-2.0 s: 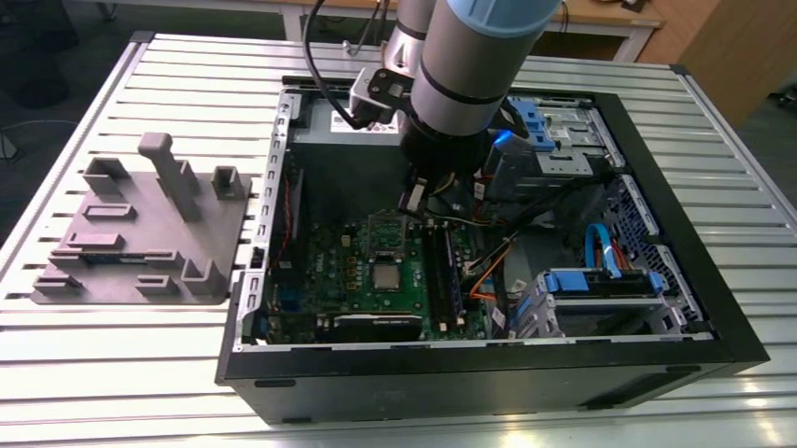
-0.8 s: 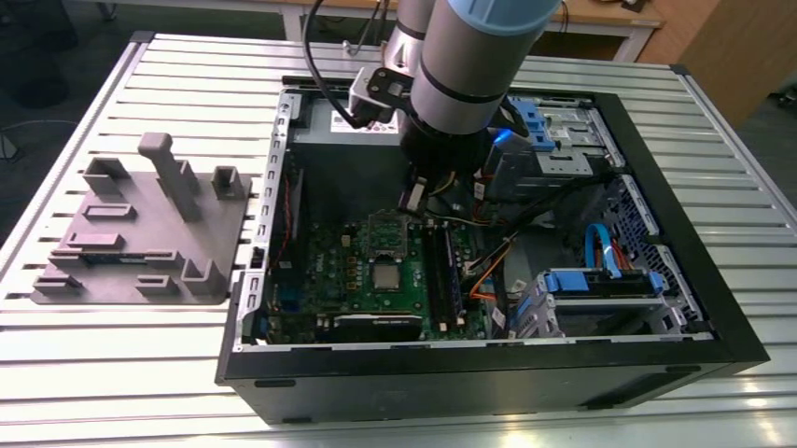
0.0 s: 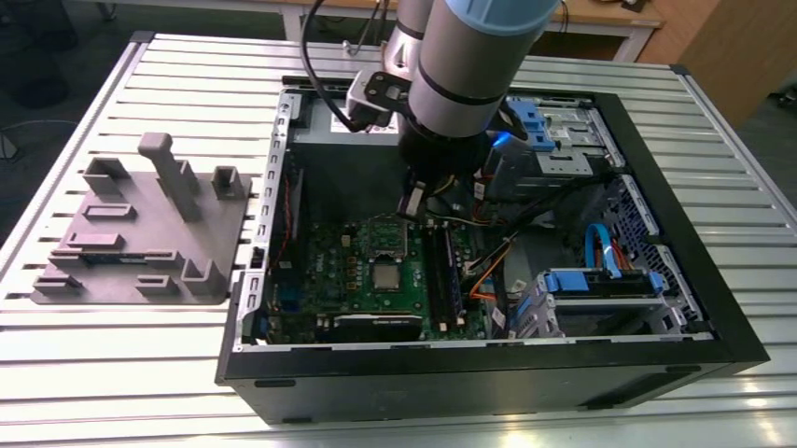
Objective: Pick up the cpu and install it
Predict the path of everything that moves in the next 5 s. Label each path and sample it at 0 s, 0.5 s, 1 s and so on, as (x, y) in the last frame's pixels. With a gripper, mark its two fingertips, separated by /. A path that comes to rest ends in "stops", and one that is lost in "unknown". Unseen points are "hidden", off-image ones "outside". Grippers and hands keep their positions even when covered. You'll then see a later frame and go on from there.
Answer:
metal CPU socket cover: (386, 239) (386, 241) (386, 246) (386, 256) (386, 265) (386, 274) stops
gripper: (412, 213)/(412, 213) (412, 219)/(412, 219) (412, 225)/(412, 225) (411, 231)/(411, 231) (411, 237)/(411, 237) (409, 242)/(409, 243) (405, 246)/(405, 246) (405, 246)/(404, 246) (405, 246)/(404, 246) (406, 246)/(406, 246) (419, 245)/(419, 246)

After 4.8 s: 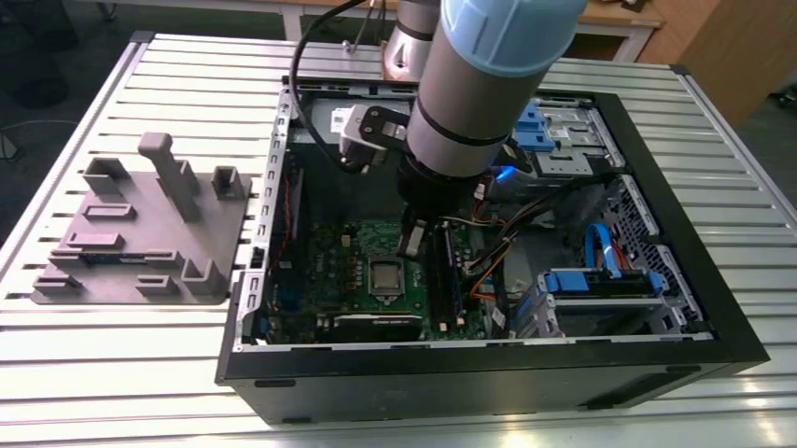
gripper: (413, 246)/(413, 246) (422, 244)/(422, 245) (423, 239)/(423, 239) (426, 230)/(425, 231) (429, 223)/(429, 223) (429, 217)/(428, 217) (428, 216)/(428, 216) (425, 214)/(425, 214) (421, 215)/(421, 215) (421, 218)/(421, 219) (420, 223)/(420, 223)

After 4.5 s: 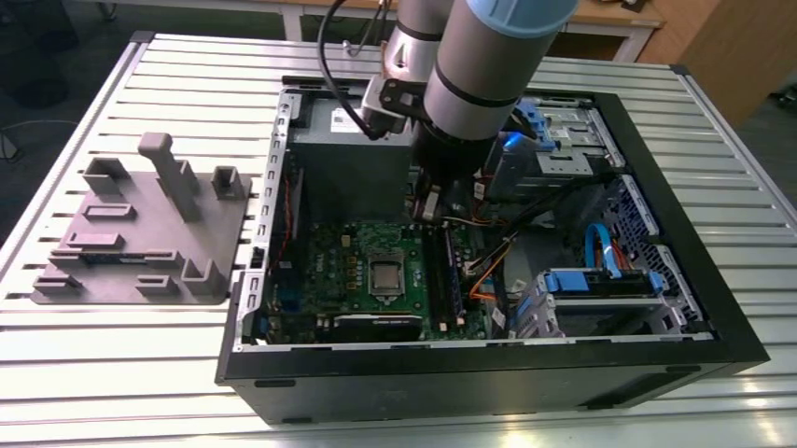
gripper: (421, 218)/(421, 219) (420, 223)/(420, 223) (419, 227)/(419, 227) (418, 233)/(418, 233) (418, 236)/(418, 236) stops

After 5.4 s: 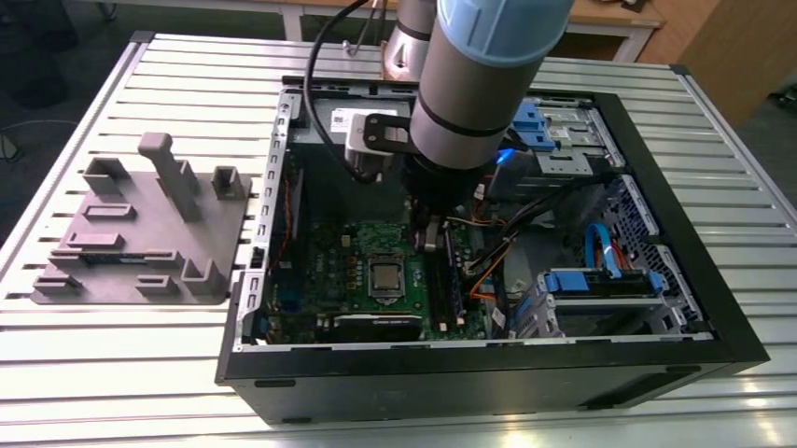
thin metal socket lever: (408, 251) (408, 252) (408, 253) (408, 255) (408, 258) (408, 262) (408, 264) (408, 266) (408, 268) stops
gripper: (418, 243)/(418, 243) (418, 244)/(418, 244) (417, 248)/(417, 248) (417, 253)/(417, 253) (417, 260)/(417, 260) (417, 265)/(417, 265) (417, 268)/(417, 269) (416, 271)/(416, 271) (416, 275)/(416, 275) (416, 280)/(416, 280) (416, 282)/(416, 282)

